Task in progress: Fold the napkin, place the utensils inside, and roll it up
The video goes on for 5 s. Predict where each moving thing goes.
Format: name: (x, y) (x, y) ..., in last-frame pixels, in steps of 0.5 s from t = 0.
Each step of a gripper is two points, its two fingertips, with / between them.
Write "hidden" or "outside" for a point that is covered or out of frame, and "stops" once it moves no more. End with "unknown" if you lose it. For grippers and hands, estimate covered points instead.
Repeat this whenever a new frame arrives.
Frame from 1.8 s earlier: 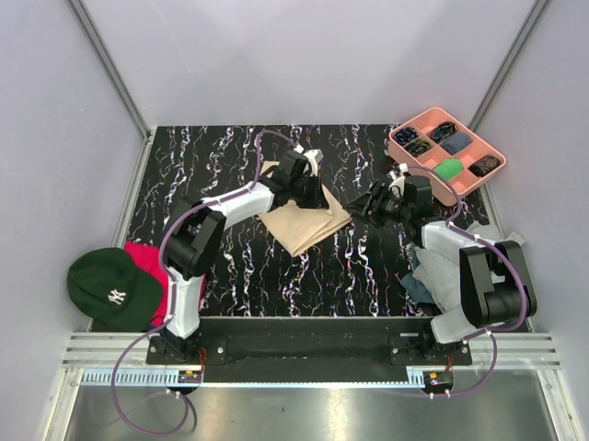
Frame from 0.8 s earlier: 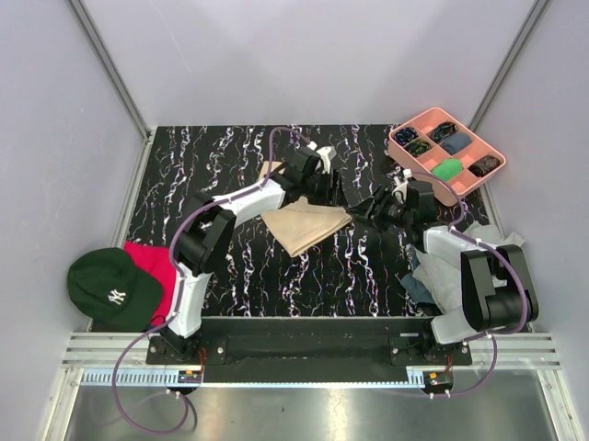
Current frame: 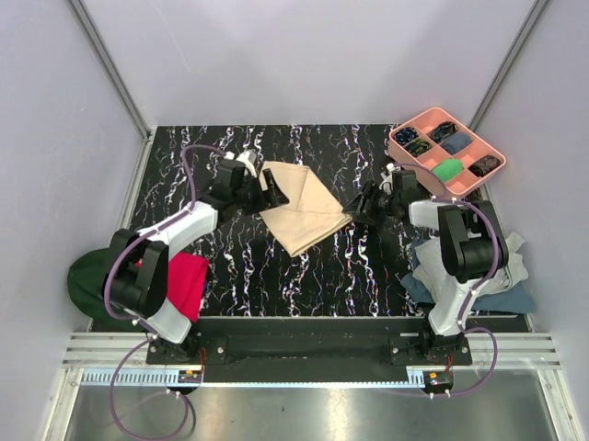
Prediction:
robot's left gripper: (268, 206)/(287, 200) (256, 214)/(275, 207) (254, 220)/(273, 212) (259, 254)/(273, 244) (268, 254)/(276, 247) (277, 254)/(281, 250) (283, 247)/(283, 247) (275, 243)/(275, 243) (271, 244)/(271, 244) (269, 243)/(269, 243) (263, 249)/(272, 238)
robot's right gripper: (344, 211)/(355, 218) (343, 212)/(351, 217) (347, 221)/(347, 221) (346, 243)/(346, 243) (346, 249)/(346, 249) (346, 249)/(346, 249) (348, 239)/(357, 245) (302, 242)/(322, 233) (278, 263)/(292, 246) (290, 254)/(294, 248) (286, 248)/(286, 248)

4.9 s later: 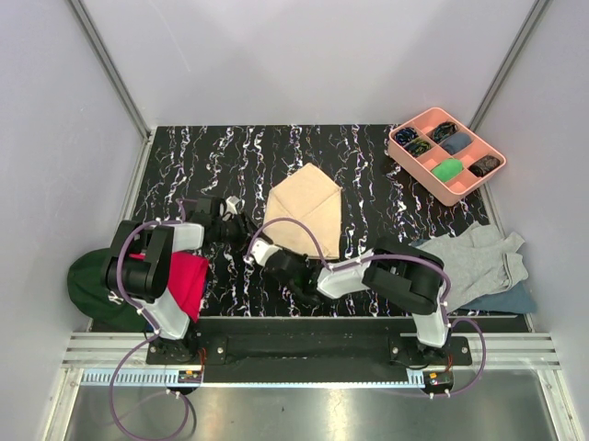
robot's left gripper: (266, 247)/(272, 241) (248, 243)/(260, 232) (251, 236)/(267, 232) (256, 242)/(274, 242) (258, 244)/(278, 249) (269, 242)/(288, 253) (266, 246)/(284, 255) (267, 247)/(277, 251) (273, 248)/(273, 248) (277, 250)/(277, 250) (276, 252)/(276, 252)
robot's right gripper: (288, 251)/(288, 251) (290, 251)/(290, 251) (283, 251)/(283, 251) (284, 257)/(284, 257) (287, 255)/(287, 255) (288, 254)/(288, 254) (288, 254)/(288, 254) (288, 252)/(288, 252) (289, 250)/(289, 250) (299, 244)/(307, 240) (292, 257)/(301, 245)

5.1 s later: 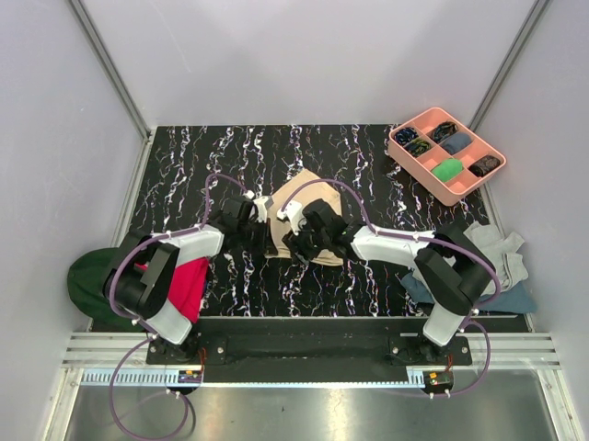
beige cloth napkin: (305, 220) (305, 220) (303, 221) (300, 225) (300, 233) stops
robot's left gripper: (277, 252)/(277, 252) (277, 253)/(277, 253) (275, 252)/(280, 253) (253, 254)/(271, 255) (246, 253)/(267, 256) (255, 258)/(275, 261) (259, 260)/(275, 262) (259, 256)/(271, 257) (265, 256)/(267, 256) stops
robot's right gripper: (292, 256)/(301, 244) (292, 261)/(299, 249) (296, 253)/(296, 253) (287, 258)/(287, 258) (292, 267)/(292, 267) (294, 267)/(294, 267) (294, 267)/(294, 267) (294, 267)/(294, 267) (293, 267)/(293, 267) (298, 254)/(305, 249) (312, 268)/(322, 257)

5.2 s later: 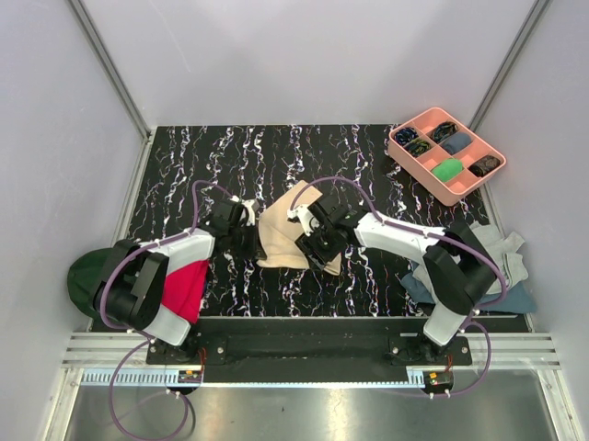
robot's right gripper: (312, 268)/(321, 257) (319, 270)/(319, 270) (315, 279)/(315, 279) (316, 271)/(322, 266) (303, 291)/(310, 285) (318, 285)/(326, 280) (322, 283)/(330, 279) (299, 268)/(308, 257) (283, 276)/(288, 261) (284, 265)/(287, 252) (282, 260)/(282, 260)

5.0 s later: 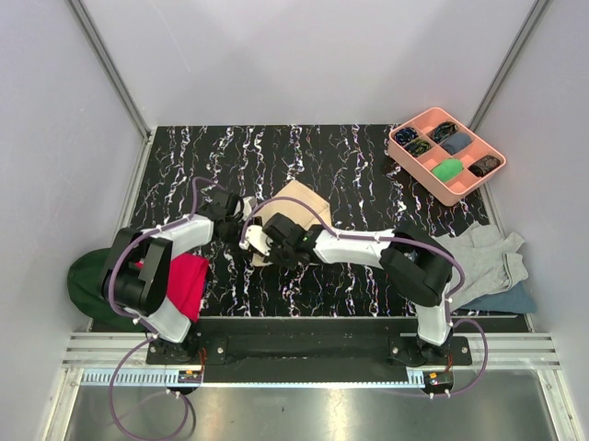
beige cloth napkin: (293, 229) (292, 243) (293, 251) (295, 253) (296, 254) (296, 253) (296, 253) (296, 253) (298, 257) (301, 262) (303, 264)
robot's left gripper: (256, 257)/(269, 254) (235, 259)/(256, 254) (236, 257)/(255, 252) (246, 268)/(261, 264) (261, 271)/(262, 271) (263, 272)/(263, 272) (263, 272)/(263, 272) (263, 273)/(263, 273) (253, 271)/(268, 267) (238, 272)/(254, 267) (253, 277)/(266, 276)
robot's right gripper: (282, 261)/(282, 261) (279, 276)/(279, 276) (279, 283)/(279, 283) (281, 285)/(281, 285) (281, 284)/(281, 284) (280, 275)/(282, 273) (275, 300)/(281, 281) (273, 287)/(276, 274) (274, 282)/(274, 282) (276, 291)/(276, 291) (276, 289)/(276, 289)

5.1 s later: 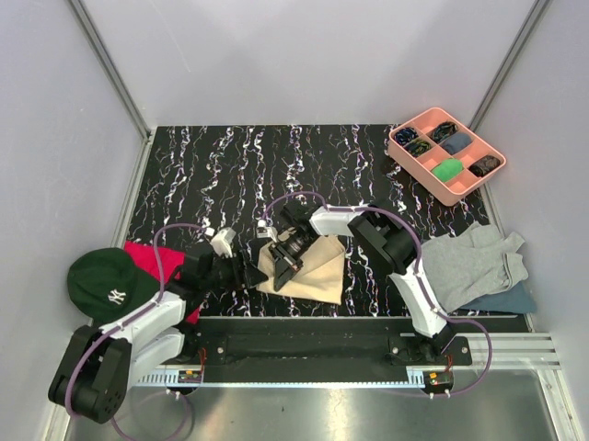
robot's left gripper: (254, 277)/(267, 276) (259, 279)/(266, 278) (255, 275)/(267, 274) (263, 274)/(266, 274) (266, 270)/(266, 270) (266, 270)/(266, 270) (266, 271)/(266, 271) (266, 271)/(266, 271) (266, 271)/(266, 271) (268, 271)/(268, 271) (271, 271)/(271, 271)
robot's right gripper: (276, 289)/(276, 289) (278, 288)/(278, 288) (279, 288)/(279, 288) (279, 288)/(279, 288) (282, 271)/(290, 264) (317, 290)/(334, 277) (316, 294)/(335, 283) (320, 302)/(334, 297) (321, 305)/(329, 303) (315, 284)/(336, 277) (285, 300)/(299, 277)

